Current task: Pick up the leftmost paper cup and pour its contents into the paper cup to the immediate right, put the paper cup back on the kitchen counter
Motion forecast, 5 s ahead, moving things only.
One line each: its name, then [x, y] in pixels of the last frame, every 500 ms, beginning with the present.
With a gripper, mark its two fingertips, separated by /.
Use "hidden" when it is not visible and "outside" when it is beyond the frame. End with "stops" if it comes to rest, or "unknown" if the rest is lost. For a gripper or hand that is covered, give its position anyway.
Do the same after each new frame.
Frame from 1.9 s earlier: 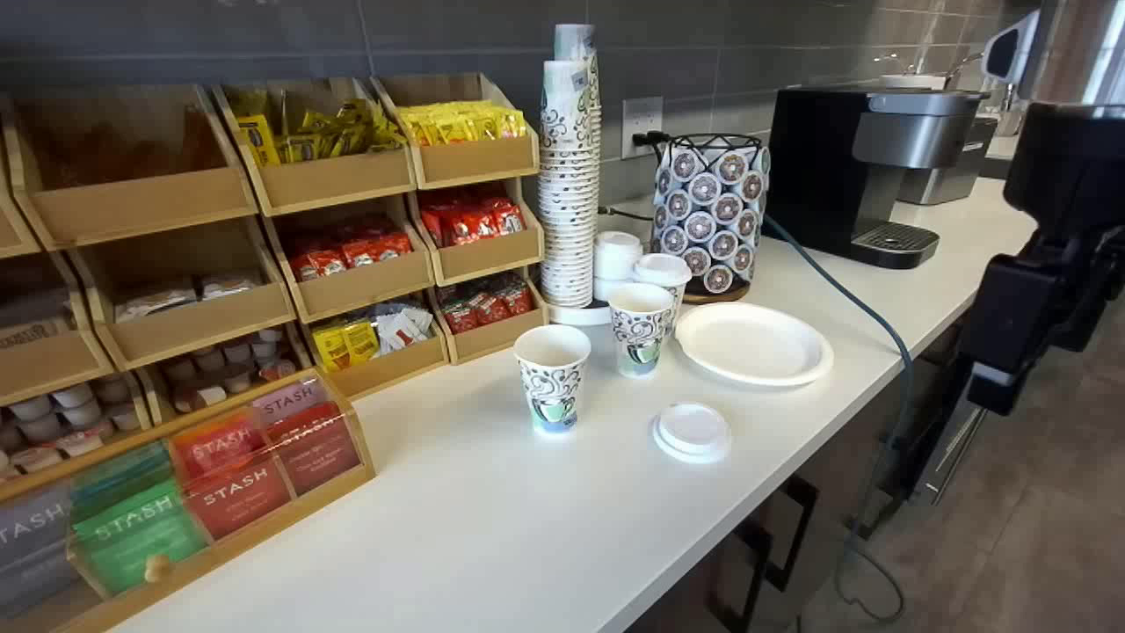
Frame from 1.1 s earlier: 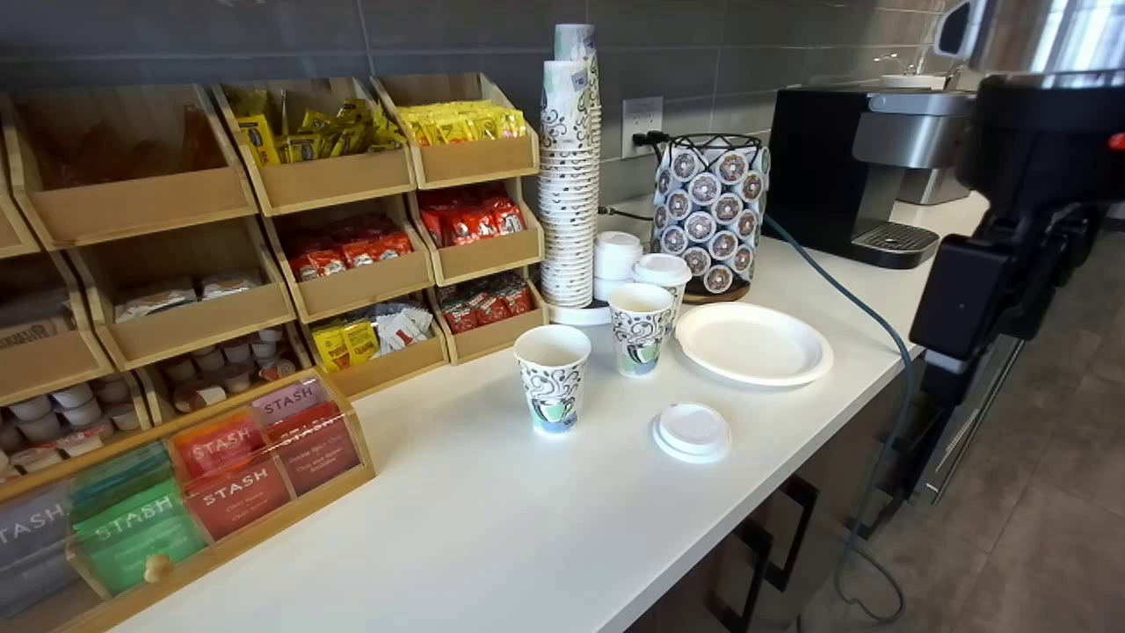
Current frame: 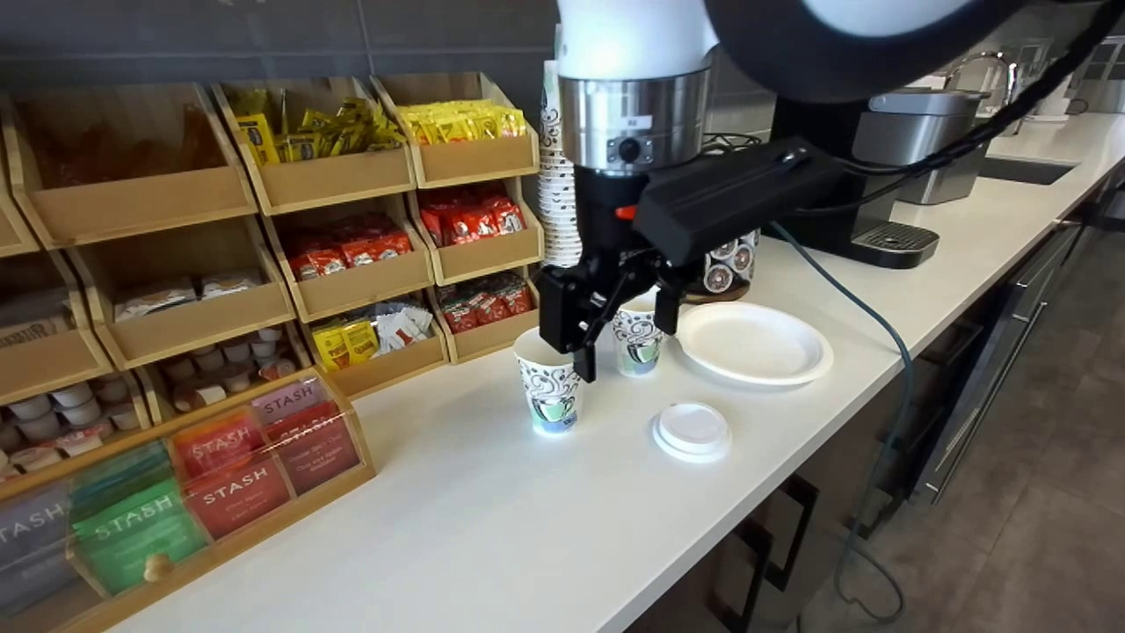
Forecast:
patterned paper cup: [552, 376] [552, 376] [552, 376] [552, 376] [552, 376] [551, 377] [551, 378] [555, 358] [565, 322] [574, 318] [577, 300]
gripper: [663, 331]/[590, 374] [584, 345]/[511, 383] [561, 349]/[488, 386] [544, 336]/[474, 369] [538, 343]/[472, 375] [528, 363]/[495, 378] [522, 367]/[519, 368] [528, 334]/[526, 335] [548, 276]/[546, 276] [569, 274]/[567, 273] [569, 266]/[566, 265]

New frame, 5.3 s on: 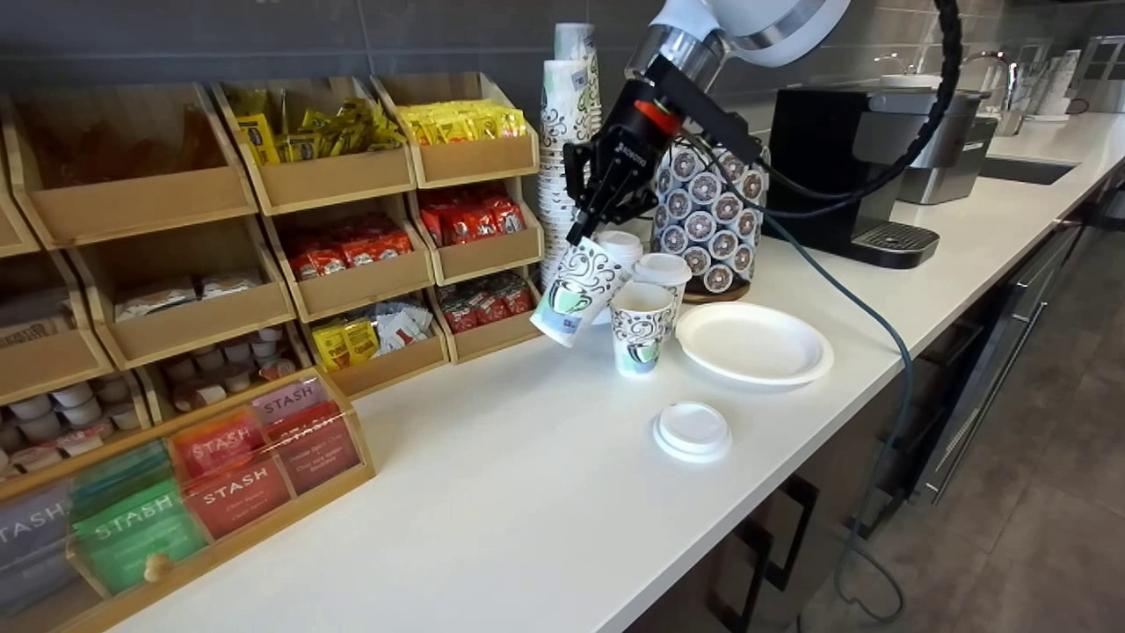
patterned paper cup: [578, 290] [581, 267] [583, 243] [579, 220] [573, 212] [574, 216] [580, 213] [588, 222] [596, 232] [602, 244] [600, 269]
gripper: [576, 247]/[574, 246] [592, 222]/[590, 220] [594, 201]/[593, 199] [595, 183]/[594, 180] [593, 179]/[592, 176] [597, 189]/[597, 186] [605, 188]/[604, 185] [607, 188]/[607, 185] [613, 190]/[613, 187] [618, 198]/[617, 196] [605, 218]/[603, 216]

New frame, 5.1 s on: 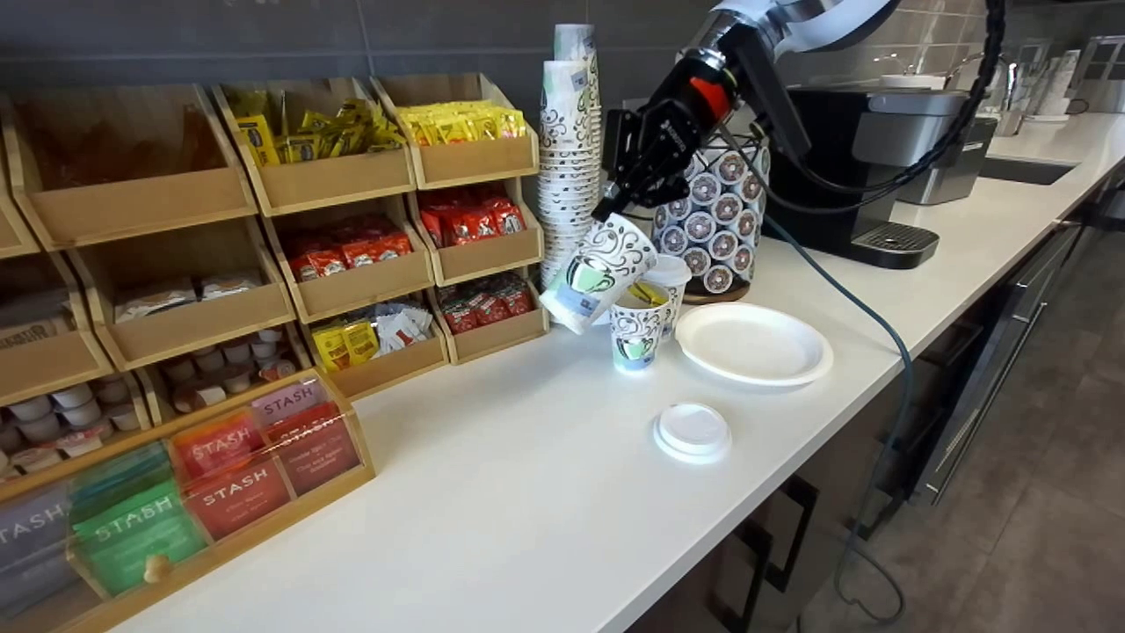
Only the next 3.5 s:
patterned paper cup: [599, 273] [585, 319] [597, 329] [600, 336] [585, 369] stops
gripper: [600, 224]/[599, 222] [573, 275]/[571, 275] [582, 302]/[580, 302] [578, 320]/[576, 322] [571, 334]/[563, 342] [595, 298]/[555, 324] [646, 254]/[591, 264] [710, 226]/[661, 228]

